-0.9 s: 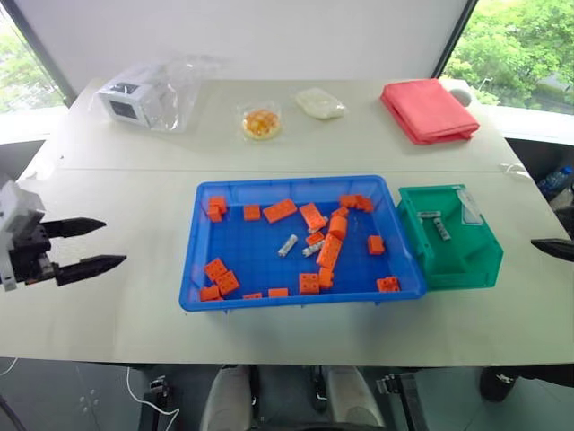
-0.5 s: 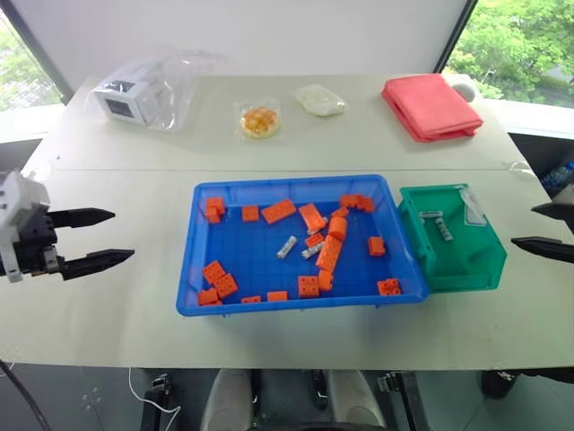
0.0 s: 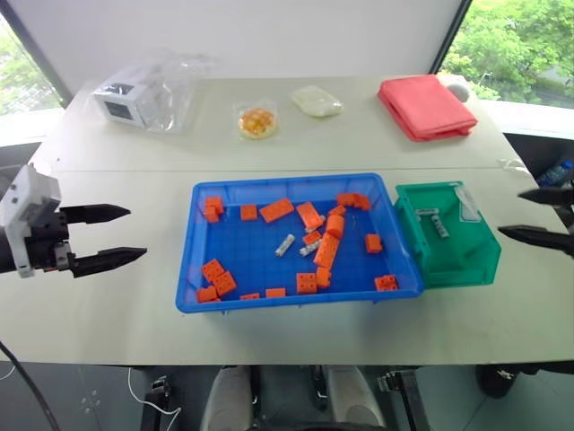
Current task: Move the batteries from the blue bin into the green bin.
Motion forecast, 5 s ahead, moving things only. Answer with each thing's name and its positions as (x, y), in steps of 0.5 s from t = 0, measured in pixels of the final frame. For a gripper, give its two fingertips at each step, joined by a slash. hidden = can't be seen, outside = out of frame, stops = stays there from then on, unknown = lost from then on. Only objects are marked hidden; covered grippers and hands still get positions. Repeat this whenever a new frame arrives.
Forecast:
grey battery: (287, 245) (287, 245) (287, 245) (287, 245) (373, 185) (431, 227) hidden hidden hidden hidden hidden
long orange brick: (328, 251) (328, 251) (328, 251) (328, 251) (328, 251) (328, 251) (328, 251) (328, 251) (328, 251) (328, 251) (269, 241)
left gripper: (131, 212)/(148, 250) (200, 232)/(203, 279) (207, 226)/(210, 274) (210, 219)/(217, 268) (225, 217)/(229, 263) (237, 215)/(238, 259) (237, 213)/(239, 258) (233, 212)/(237, 257) (230, 210)/(236, 255) (230, 209)/(237, 255) (230, 204)/(237, 250)
right gripper: (517, 195)/(497, 228) (303, 185)/(309, 231) (280, 226)/(291, 261) (276, 242)/(280, 257) (368, 180)/(366, 191) (412, 170)/(398, 192) (381, 183)/(375, 207) (352, 204)/(357, 224) (323, 226)/(339, 241) (317, 242)/(333, 254) (262, 231)/(273, 252)

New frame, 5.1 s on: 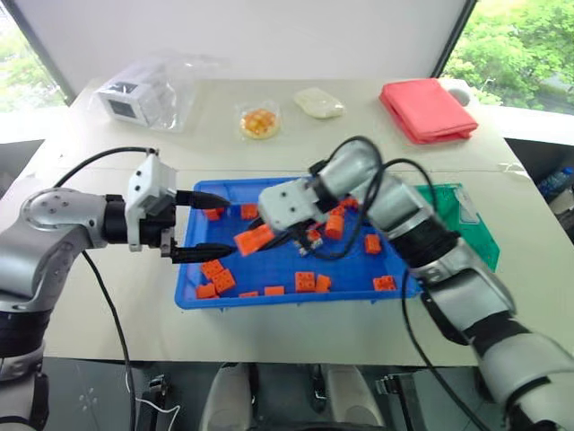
grey battery: (313, 248) (313, 248) (313, 248) (313, 248) (322, 240) (429, 248) (445, 258) hidden hidden (445, 258) hidden
long orange brick: (255, 239) (232, 268) stops
long orange brick: hidden (311, 216) (311, 216) (307, 215) (309, 215) (309, 215) (309, 215) (304, 212) (295, 207) stops
small orange brick: (314, 238) (314, 238) (314, 238) hidden (318, 230) (318, 230) (318, 230) (323, 243) stops
rounded orange brick: (335, 226) (335, 226) hidden hidden (335, 226) (335, 226) (336, 227) (341, 233) (341, 233) (341, 233) (351, 230)
left gripper: (231, 203)/(237, 249) (228, 207)/(236, 251) (228, 201)/(235, 246) (229, 198)/(235, 244) (230, 198)/(237, 243) (243, 197)/(248, 241) (240, 198)/(246, 242) (232, 202)/(240, 248) (233, 201)/(240, 246) (235, 198)/(241, 242) (231, 200)/(239, 246)
right gripper: (248, 228)/(258, 251) (288, 215)/(291, 254) (301, 230)/(308, 257) (301, 237)/(309, 262) (319, 236)/(321, 246) (430, 199)/(416, 221) (326, 188)/(316, 216) (299, 225)/(296, 231) (306, 211)/(306, 226) (322, 196)/(326, 233) (315, 220)/(321, 237)

